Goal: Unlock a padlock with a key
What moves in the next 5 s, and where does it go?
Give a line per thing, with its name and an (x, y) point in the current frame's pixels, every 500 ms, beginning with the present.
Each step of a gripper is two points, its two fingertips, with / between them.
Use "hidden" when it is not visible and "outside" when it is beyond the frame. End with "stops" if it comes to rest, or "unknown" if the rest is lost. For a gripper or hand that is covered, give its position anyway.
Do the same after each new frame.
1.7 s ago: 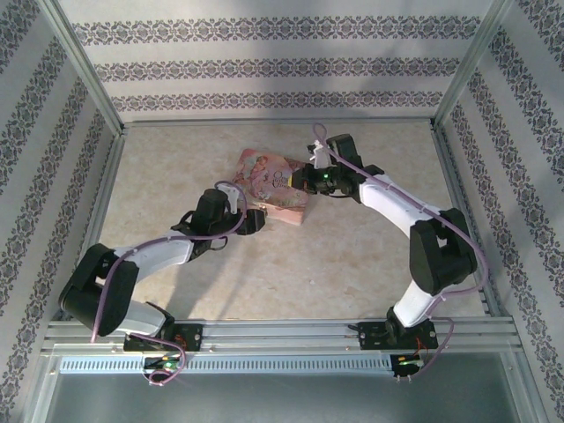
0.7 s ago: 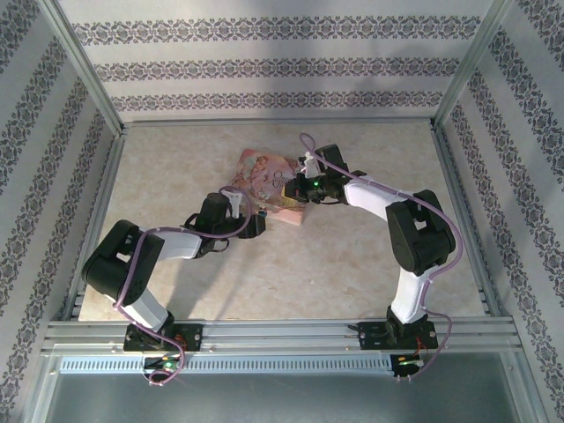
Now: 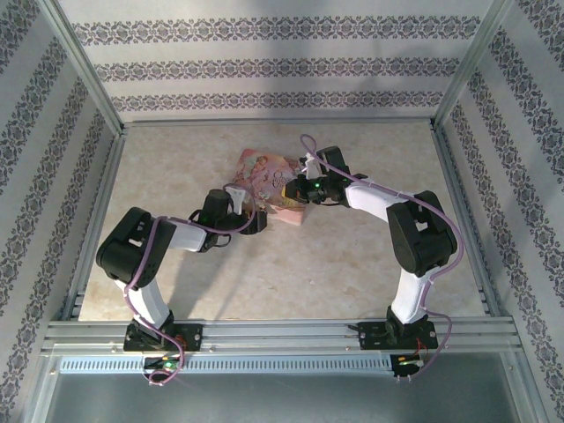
pink illustrated tin box: (271, 187) (272, 186) (272, 186) (272, 186) (273, 186) (274, 187) (278, 189) (281, 192) stops
small blue padlock: (262, 211) (262, 211) (263, 211) (264, 211) (265, 211) (266, 211) (269, 212) (273, 212) stops
robot's left gripper: (255, 216)/(268, 218) (260, 213)/(270, 215) (262, 214)/(270, 215) (265, 214)/(273, 216) (266, 213)/(274, 214) (267, 213)/(272, 213) (271, 216)/(275, 216) (274, 219)/(278, 218) stops
robot's right gripper: (282, 192)/(282, 193) (282, 193)/(282, 193) (282, 193)/(282, 193) (282, 193)/(282, 193) (282, 194)/(282, 194) (282, 193)/(283, 194) (293, 197)/(293, 197) (289, 237)/(289, 237) (285, 231)/(285, 231) (284, 226)/(284, 226) (284, 223)/(284, 222)

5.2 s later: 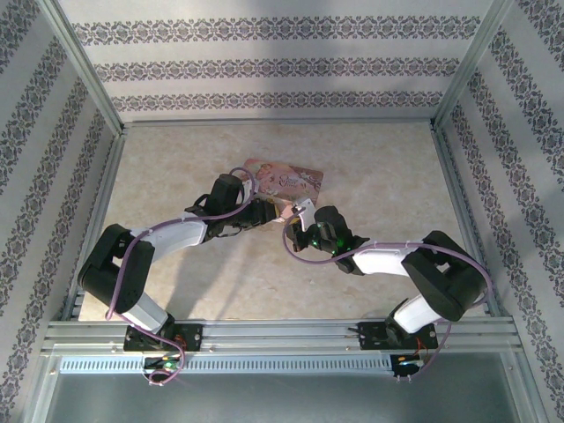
robot's left gripper: (275, 216)/(279, 214) (276, 216)/(280, 215) (276, 216)/(280, 215) (276, 216)/(280, 215) (276, 216)/(280, 215) (275, 215)/(279, 213) (276, 212)/(280, 210) (277, 209)/(281, 207) (283, 218)/(287, 216) (273, 223)/(283, 219) (254, 220)/(262, 215)
robot's right gripper: (283, 223)/(284, 222) (283, 222)/(283, 222) (285, 223)/(285, 223) (284, 223)/(284, 223) (284, 221)/(284, 221) (282, 218)/(282, 217) (279, 213)/(279, 213) (279, 211)/(280, 210) (286, 221)/(286, 221) (284, 225)/(284, 225) (281, 226)/(282, 226)

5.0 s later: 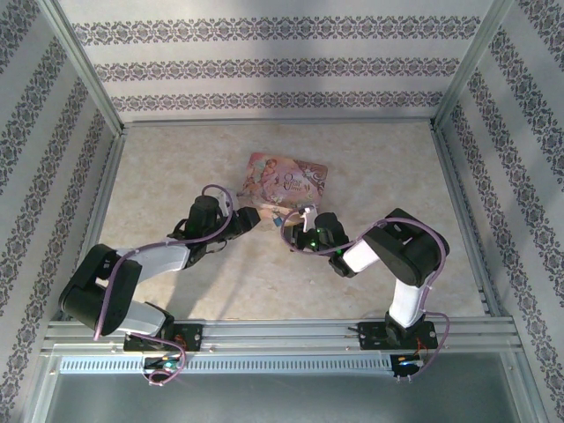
small blue padlock: (278, 219) (276, 219) (276, 219) (274, 219) (271, 217) (269, 215) stops
small silver key: (283, 227) (281, 226) (281, 227) (280, 227) (277, 225) (274, 223) (271, 220) (270, 220) (275, 219) stops
robot's left gripper: (254, 220)/(262, 215) (258, 218)/(264, 212) (266, 222)/(272, 216) (272, 225)/(276, 220) (274, 221)/(276, 217) (275, 218)/(276, 217) (269, 213)/(269, 212) (267, 213)/(268, 212) (272, 212)/(273, 211) stops
robot's right gripper: (281, 226)/(281, 226) (280, 224)/(280, 224) (279, 223)/(279, 223) (278, 223)/(279, 223) (276, 225)/(276, 225) (277, 224)/(280, 225) (294, 213)/(302, 210) (289, 239)/(297, 222) (281, 236)/(284, 220) (274, 228)/(275, 218) (273, 225)/(273, 219)

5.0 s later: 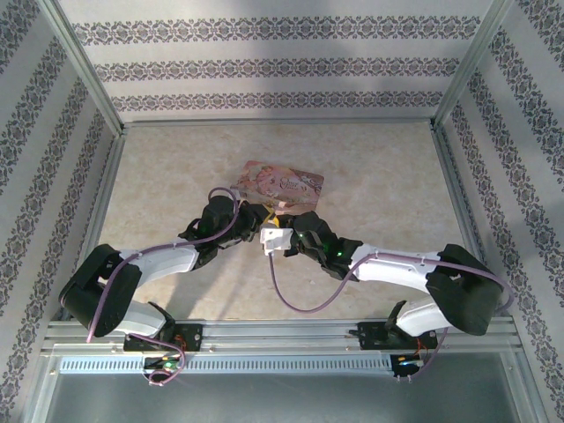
small blue padlock: (270, 211) (270, 211) (269, 211) (269, 212) (274, 221) (279, 219) (284, 222) (290, 224) (291, 224) (288, 224) (287, 222)
small silver key: (275, 219) (274, 219) (273, 218) hidden hidden hidden hidden (297, 234) (293, 234) (286, 234) (282, 232)
robot's left gripper: (272, 213)/(273, 212) (272, 213)/(273, 212) (272, 212)/(272, 211) (274, 215)/(274, 214) (280, 226)/(281, 225) (280, 227)/(284, 219) (247, 209)/(255, 198) (214, 210)/(226, 197) (222, 206)/(238, 194) (240, 194)/(257, 185) (243, 206)/(256, 199)
robot's right gripper: (273, 225)/(273, 219) (272, 220)/(273, 218) (273, 217)/(273, 216) (275, 220)/(275, 220) (280, 231)/(281, 230) (282, 232)/(282, 231) (287, 229)/(288, 229) (294, 231)/(295, 231) (298, 235)/(304, 233) (300, 223)/(313, 221) (298, 202)/(310, 204)

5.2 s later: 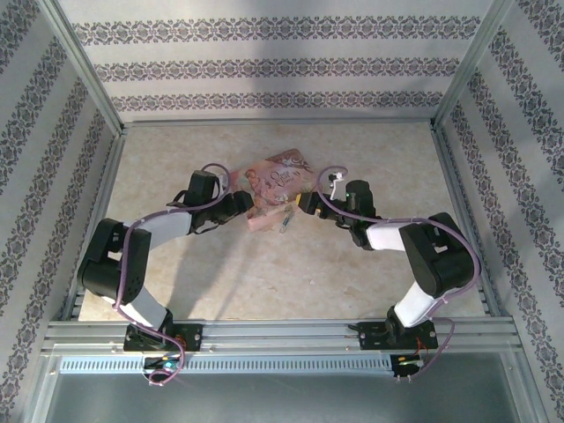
small silver key: (282, 230) (282, 230) (282, 230) (283, 229) (282, 229) (282, 229) (279, 229) (276, 227) (275, 226) (278, 222) (288, 220)
robot's right gripper: (297, 196)/(309, 198) (295, 210)/(307, 211) (284, 211)/(293, 211) (281, 211)/(288, 210) (280, 212)/(285, 212) (283, 215)/(286, 214) (285, 215)/(287, 215) (286, 215)/(287, 215) (287, 216)/(287, 216) (290, 210)/(290, 210) (298, 209)/(299, 209)

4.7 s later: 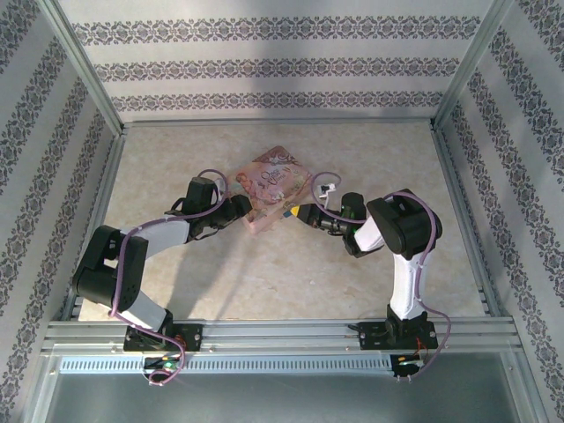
small blue padlock: (287, 213) (299, 215) (308, 213) (315, 242) (319, 268) stops
small silver key: (281, 219) (293, 220) (302, 219) (310, 250) (315, 276) stops
robot's left gripper: (240, 215)/(252, 207) (238, 215)/(252, 206) (223, 205)/(241, 197) (193, 197)/(216, 189) (182, 197)/(206, 188) (182, 199)/(206, 190) (181, 200)/(206, 191) (175, 201)/(201, 191) (149, 199)/(181, 188) (132, 215)/(167, 202) (138, 221)/(172, 211)
robot's right gripper: (292, 208)/(292, 208) (304, 211)/(305, 211) (313, 209)/(314, 209) (322, 235)/(322, 235) (320, 262)/(320, 262) (318, 264)/(318, 264) (315, 261)/(318, 262) (321, 239)/(330, 240) (350, 199)/(367, 199) (373, 189)/(406, 191) (373, 200)/(404, 203)

